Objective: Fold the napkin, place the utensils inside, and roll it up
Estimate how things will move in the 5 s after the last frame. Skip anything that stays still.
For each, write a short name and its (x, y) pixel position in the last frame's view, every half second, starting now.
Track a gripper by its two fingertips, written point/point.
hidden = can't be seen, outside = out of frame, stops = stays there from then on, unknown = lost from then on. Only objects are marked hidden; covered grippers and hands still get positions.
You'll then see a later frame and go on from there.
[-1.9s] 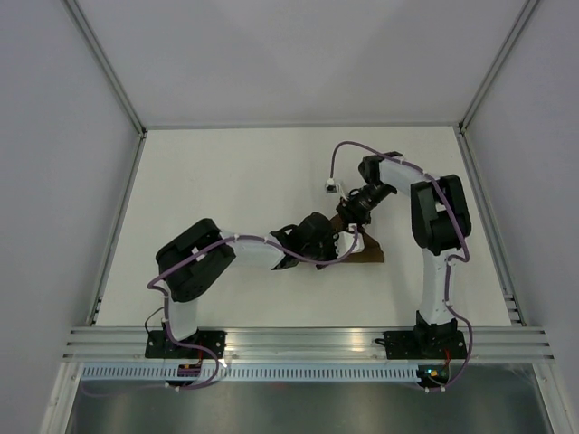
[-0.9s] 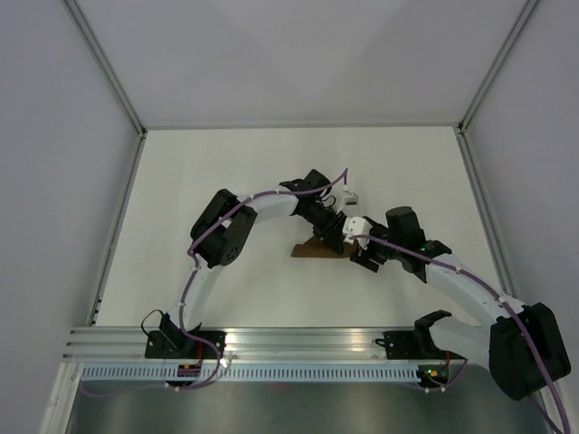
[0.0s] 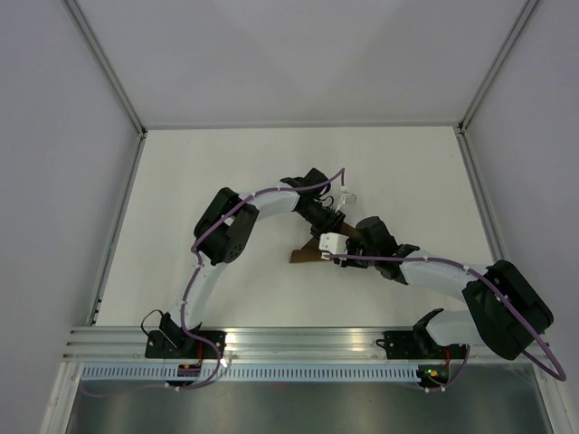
robot's left gripper: (336, 251)/(339, 254) (326, 221)/(332, 225) (289, 201)/(298, 205) (321, 241)/(329, 253) (334, 244)/(339, 258) (339, 252)/(341, 258) (341, 253)/(342, 259) (343, 251)/(344, 255) (344, 245)/(346, 248) (343, 251)/(344, 253) (340, 255)/(343, 256)
robot's right gripper: (345, 255)/(346, 247) (343, 253)/(343, 246) (343, 249)/(343, 244) (343, 252)/(343, 249) (344, 256)/(344, 254) (345, 256)/(344, 254) (344, 256)/(346, 249) (359, 209)/(367, 199) (369, 233)/(379, 215) (352, 263)/(357, 241) (351, 255)/(353, 249)

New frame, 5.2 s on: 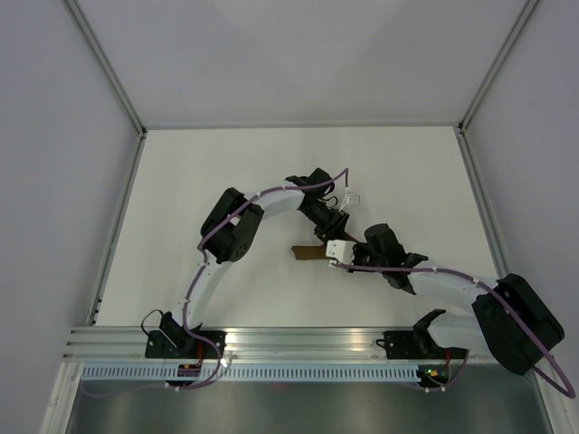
robot's left gripper: (340, 253)/(343, 255) (319, 214)/(325, 218) (294, 216)/(302, 221) (324, 241)/(331, 254) (334, 240)/(338, 253) (341, 245)/(342, 252) (343, 245)/(344, 251) (343, 245)/(343, 251) (340, 244)/(341, 247) (340, 252)/(341, 254) (339, 254)/(341, 256)
robot's right gripper: (352, 256)/(353, 249) (348, 254)/(349, 248) (348, 248)/(348, 243) (347, 247)/(347, 244) (346, 251)/(346, 249) (348, 254)/(348, 248) (347, 238)/(351, 228) (373, 200)/(381, 189) (376, 231)/(387, 209) (349, 263)/(353, 237) (341, 261)/(342, 240)

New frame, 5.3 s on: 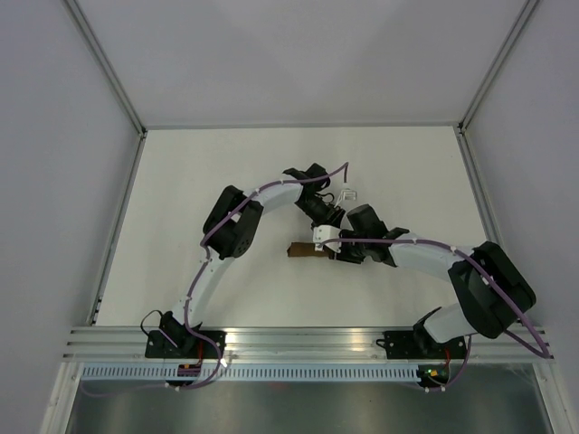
brown napkin: (333, 250) (325, 238) (316, 226) (303, 221) (296, 221) (292, 221) (293, 220) (292, 217) stops
robot's left gripper: (336, 248)/(339, 251) (322, 200)/(328, 203) (287, 191)/(297, 192) (278, 210)/(289, 208) (276, 205)/(288, 203) (270, 203)/(283, 200) (272, 203)/(284, 200) (276, 198)/(288, 197) (278, 196)/(290, 195) (277, 194)/(290, 194) (271, 172)/(285, 171)
robot's right gripper: (341, 255)/(342, 244) (333, 251)/(334, 242) (320, 236)/(325, 230) (302, 226)/(308, 224) (291, 226)/(298, 224) (288, 226)/(298, 223) (288, 227)/(298, 223) (288, 228)/(300, 224) (291, 222)/(304, 217) (294, 216)/(307, 211) (302, 208)/(315, 203)

